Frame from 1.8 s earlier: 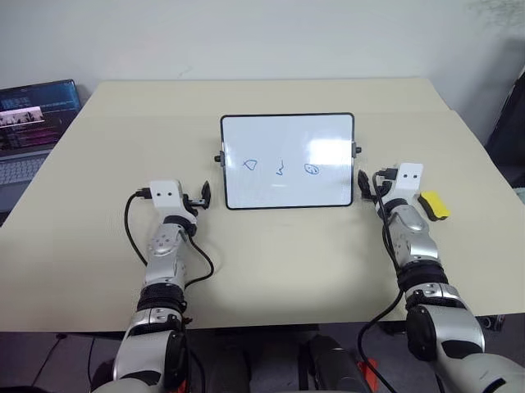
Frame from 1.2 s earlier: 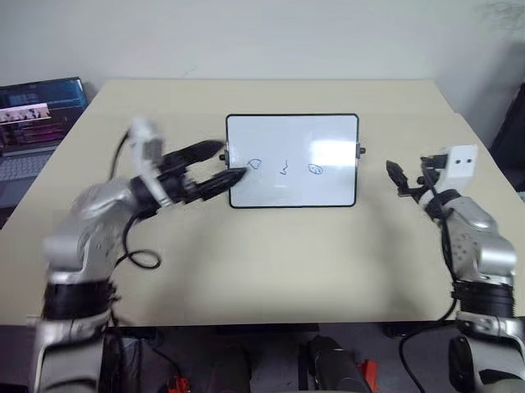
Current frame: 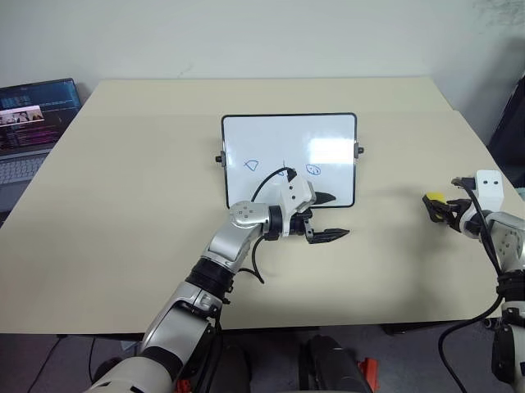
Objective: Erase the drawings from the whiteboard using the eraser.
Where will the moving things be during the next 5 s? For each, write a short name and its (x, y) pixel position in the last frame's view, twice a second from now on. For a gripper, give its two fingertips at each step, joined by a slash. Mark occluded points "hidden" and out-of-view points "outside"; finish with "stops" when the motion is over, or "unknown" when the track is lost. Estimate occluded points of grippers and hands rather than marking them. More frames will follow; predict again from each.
yellow and black eraser: (435, 205) (437, 205) (441, 205) (414, 181) (380, 150) (323, 141) (273, 137) (256, 143) (253, 156) (252, 167) (261, 165)
left gripper: (336, 198)/(350, 231) (335, 197)/(349, 230) (333, 197)/(347, 230) (291, 184)/(308, 215) (239, 168)/(258, 196) (221, 173)/(245, 200) (212, 176)/(238, 203) (213, 182)/(238, 208) stops
right gripper: (425, 201)/(454, 182) (423, 202)/(449, 184) (425, 202)/(442, 194) (397, 178)/(412, 172) (360, 147)/(377, 141) (305, 140)/(323, 132) (256, 138)/(274, 128) (241, 144)/(259, 134) (242, 160)/(258, 148) (243, 172)/(257, 160) (252, 171)/(266, 158)

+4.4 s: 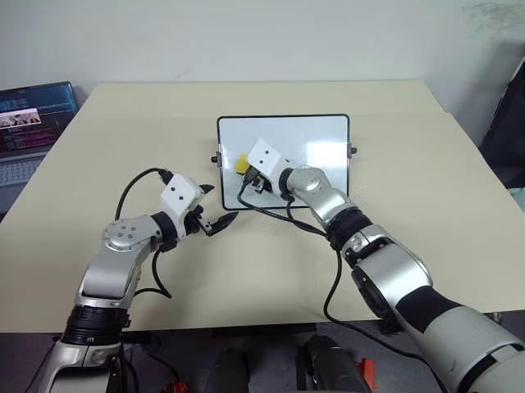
yellow and black eraser: (249, 169) (261, 162) (259, 176) (260, 179) (256, 180) (253, 181) hidden (250, 188) hidden hidden hidden
right gripper: (241, 174)/(255, 161) (253, 168)/(267, 156) (251, 181)/(263, 168) (253, 184)/(263, 170) (249, 185)/(259, 171) (245, 186)/(255, 173) (245, 184)/(254, 170) (246, 183)/(254, 168) (246, 173)/(254, 159) (239, 186)/(246, 171) (239, 174)/(247, 160)

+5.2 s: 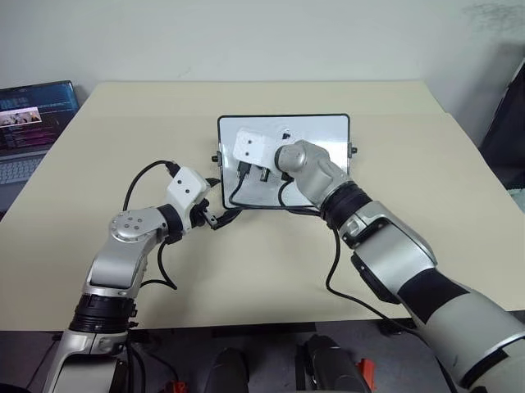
yellow and black eraser: hidden hidden hidden (320, 140) (353, 151) (349, 147) (354, 157) (360, 159) (364, 160) (370, 160) (360, 160)
left gripper: (221, 180)/(244, 206) (221, 181)/(244, 206) (212, 169)/(236, 197) (210, 156)/(234, 188) (215, 158)/(237, 191) stops
right gripper: (241, 165)/(249, 150) (229, 188)/(235, 173) (261, 151)/(271, 137) (306, 145)/(318, 132) (338, 157)/(350, 143) (334, 152)/(347, 138) (339, 164)/(351, 149) (345, 165)/(358, 151) (349, 167)/(362, 152) (355, 168)/(367, 152) (345, 167)/(357, 152)

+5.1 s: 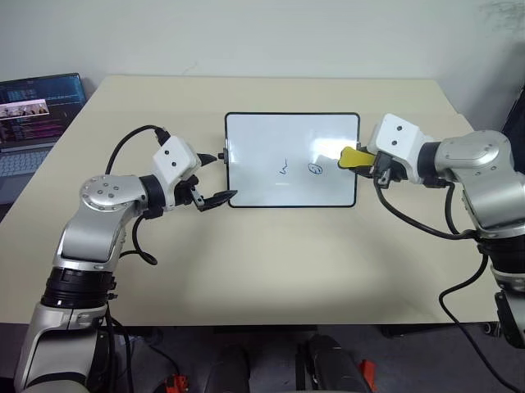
yellow and black eraser: (357, 160) hidden hidden hidden hidden (305, 152) (373, 148) (355, 155) (335, 159) (318, 164) (317, 169)
left gripper: (218, 158)/(238, 191) (220, 162)/(239, 194) (222, 166)/(241, 199) (224, 170)/(243, 203) (224, 170)/(243, 203) (226, 167)/(244, 200) (227, 159)/(245, 192) (230, 160)/(248, 193) (233, 161)/(251, 195) stops
right gripper: (342, 167)/(354, 151) (320, 172)/(331, 156) (299, 179)/(307, 164) (277, 186)/(284, 171) (285, 165)/(292, 150) (295, 159)/(304, 144) (359, 154)/(373, 141) (343, 160)/(356, 147) (324, 165)/(337, 151) (308, 169)/(321, 156) (308, 174)/(319, 160)

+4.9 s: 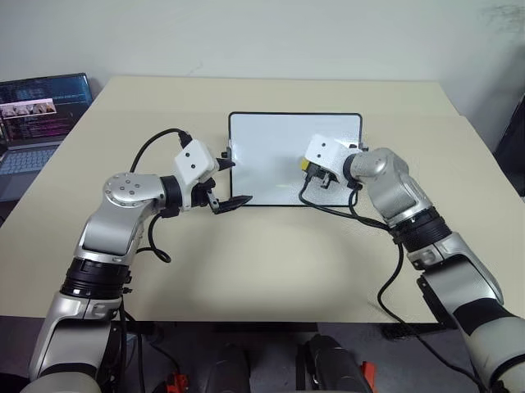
yellow and black eraser: (315, 168) (323, 172) (354, 182) (413, 140) (443, 197) (440, 205) (443, 203) (444, 207) (439, 207) hidden (444, 210)
left gripper: (235, 164)/(253, 196) (235, 164)/(253, 196) (236, 164)/(253, 196) (262, 159)/(278, 195) (341, 188)/(351, 227) (339, 190)/(348, 228) (337, 191)/(346, 230) (336, 192)/(346, 230) (309, 160)/(325, 196) (172, 111)/(211, 126) (176, 168)/(211, 173)
right gripper: (307, 174)/(317, 160) (315, 178)/(324, 163) (345, 188)/(354, 173) (396, 143)/(413, 133) (427, 200)/(442, 191) (424, 206)/(439, 198) (428, 204)/(442, 196) (426, 206)/(449, 183) (430, 164)/(460, 137) (386, 166)/(422, 157) (372, 177)/(410, 176)

